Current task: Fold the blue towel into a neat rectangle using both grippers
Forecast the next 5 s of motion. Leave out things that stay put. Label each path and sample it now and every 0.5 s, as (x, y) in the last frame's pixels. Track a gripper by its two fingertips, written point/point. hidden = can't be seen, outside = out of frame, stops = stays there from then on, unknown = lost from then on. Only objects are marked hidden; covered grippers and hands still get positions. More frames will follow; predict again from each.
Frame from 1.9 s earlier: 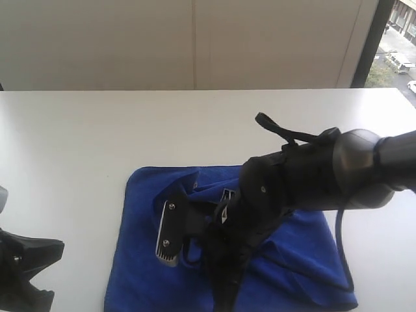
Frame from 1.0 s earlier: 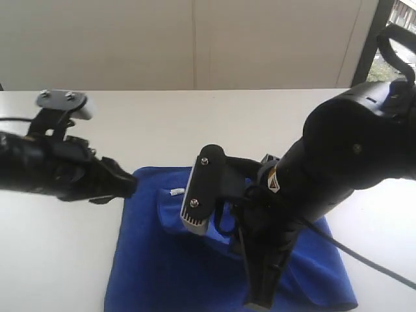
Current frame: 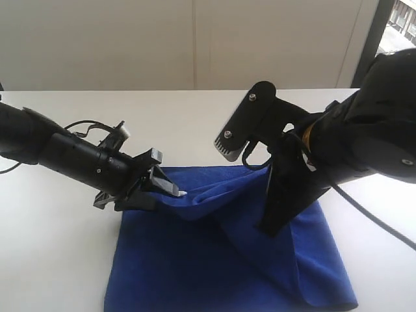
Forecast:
blue towel: (226, 242) (226, 241) (226, 241) (226, 240) (225, 240) (224, 240) (222, 240) (220, 240) (215, 240) (209, 240) (204, 240)
robot's left gripper: (157, 210)/(179, 191) (165, 207)/(185, 186) (172, 197)/(179, 189) (189, 142)/(190, 140) (180, 143)/(181, 142) (165, 159)/(167, 158) (152, 162)/(154, 161) (145, 160)/(147, 160) (143, 159)/(145, 159) (136, 161)/(138, 161) (128, 162)/(130, 163)
robot's right gripper: (276, 176)/(277, 175) (277, 172)/(278, 172) (276, 172)/(277, 171) (258, 189)/(259, 188) (203, 205)/(204, 204) (171, 234)/(171, 234) (154, 245)/(155, 244) (146, 241)/(147, 240) (129, 227)/(129, 227) (110, 276)/(111, 275) (102, 289)/(103, 288)

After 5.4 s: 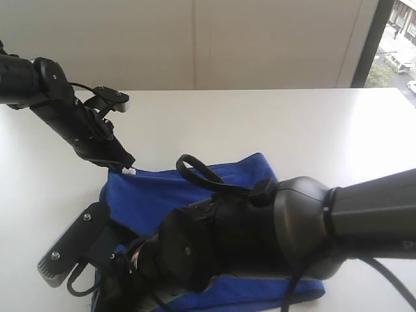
blue towel: (200, 240) (194, 240) (191, 240) (190, 240) (189, 240) (189, 240) (189, 240) (190, 239) (192, 238) (193, 237) (195, 239)
robot's left gripper: (121, 166)/(123, 166) (107, 172)/(109, 172) (97, 170)/(105, 174) (83, 169)/(103, 180) (61, 159)/(89, 175) (104, 158)/(106, 159) (153, 246)/(155, 247) (126, 289)/(128, 291) (123, 292)/(125, 294) (95, 268)/(97, 270) (75, 279)/(77, 281)
robot's right gripper: (99, 303)/(100, 302) outside outside outside/(94, 285) (123, 276)/(147, 243) (220, 178)/(220, 178) (226, 161)/(226, 161) (222, 165)/(222, 165) (228, 160)/(228, 160) (259, 198)/(259, 198) (289, 255)/(289, 255)

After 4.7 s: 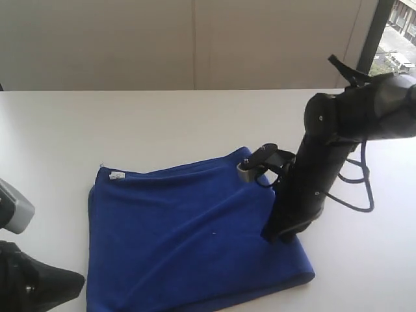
blue towel: (193, 237) (197, 240) (214, 252) (214, 251) (214, 247) (246, 230) (279, 212) (286, 208) (284, 211) (257, 231) (237, 237)
robot's left gripper: (76, 283)/(78, 284) (75, 279)/(77, 281) (74, 277)/(77, 279) (75, 274)/(77, 275) (76, 269)/(78, 270) (76, 268)/(78, 269) (75, 269)/(77, 271) (75, 269)/(77, 271) (74, 272)/(76, 274) (74, 274)/(76, 275) (77, 263)/(80, 264)
robot's right gripper: (280, 235)/(280, 235) (294, 265)/(294, 265) (303, 265)/(303, 265) (225, 184)/(225, 184) (218, 190)/(218, 190) (241, 174)/(241, 174) (308, 169)/(308, 169) (328, 208)/(328, 208) (331, 273)/(331, 273) (239, 308)/(239, 308) (194, 240)/(194, 239)

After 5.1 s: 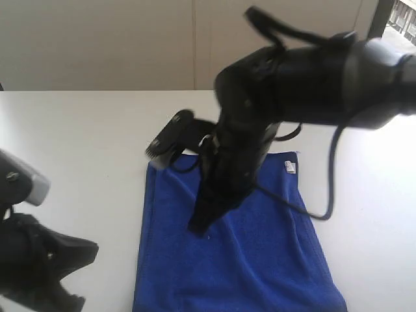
blue towel: (234, 238) (234, 238) (234, 238) (234, 238) (234, 238) (234, 237) (232, 236) (229, 235) (229, 235) (229, 233) (228, 230)
robot's left gripper: (86, 254)/(88, 255) (133, 153)/(135, 153) (153, 144)/(165, 148) (158, 147)/(170, 151) (169, 149)/(180, 155) (172, 150)/(173, 151) (163, 147)/(165, 148) (158, 145)/(160, 146) (159, 146)/(161, 147) (160, 147)/(161, 147) (160, 132)/(161, 132)
robot's right gripper: (210, 212)/(210, 212) (294, 177)/(294, 177) (287, 164)/(287, 164) (287, 164)/(287, 164) (287, 164)/(287, 164) (287, 164)/(287, 164) (287, 164)/(287, 164) (287, 142)/(287, 142) (288, 132)/(293, 127) (272, 158)/(281, 152) (274, 136)/(275, 136)

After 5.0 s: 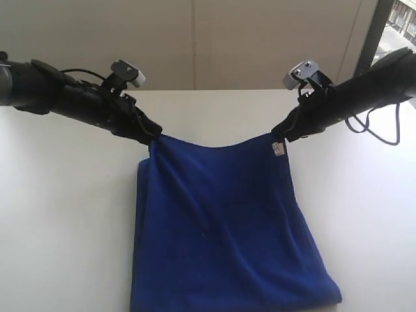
blue towel: (228, 230) (228, 223) (228, 218) (230, 215) (228, 212) (228, 215) (227, 219) (227, 221) (229, 221) (230, 224) (230, 229)
robot's left gripper: (160, 132)/(161, 132) (150, 129)/(151, 130) (136, 128)/(137, 129) (127, 139)/(128, 140) (103, 132)/(105, 134) (122, 130)/(123, 132) (124, 131)/(126, 132) (126, 141)/(128, 143) (126, 141)/(128, 142) (132, 151)/(134, 152) (133, 156)/(135, 157)
robot's right gripper: (274, 136)/(275, 136) (284, 121)/(284, 121) (297, 112)/(297, 111) (322, 107)/(322, 107) (342, 108)/(343, 108) (330, 111)/(330, 111) (312, 117)/(312, 116) (300, 129)/(300, 129) (293, 125)/(294, 124) (305, 122)/(306, 122) (306, 138)/(306, 138)

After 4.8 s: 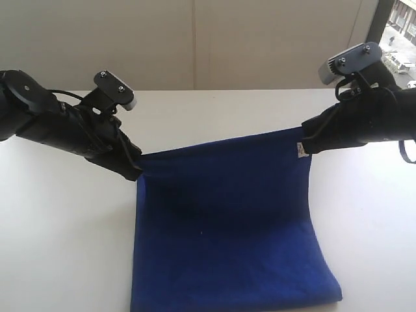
blue towel: (231, 228) (230, 231) (230, 231) (230, 225) (230, 225) (230, 224) (228, 231) (227, 236) (227, 236) (222, 239) (195, 255)
robot's left gripper: (133, 154)/(135, 155) (130, 160)/(132, 161) (130, 155)/(132, 156) (137, 143)/(139, 145) (138, 144)/(140, 145) (142, 141)/(144, 142) (136, 143)/(145, 148) (127, 127)/(153, 142) (121, 139)/(134, 144) (164, 247)/(166, 248) (133, 279)/(134, 281)
robot's right gripper: (310, 128)/(311, 127) (295, 137)/(295, 137) (288, 140)/(288, 139) (297, 123)/(297, 123) (298, 123)/(298, 123) (300, 126)/(301, 126) (304, 124)/(322, 118) (298, 112)/(324, 108) (292, 123)/(304, 122) (283, 176)/(283, 176) (292, 184)/(292, 184)

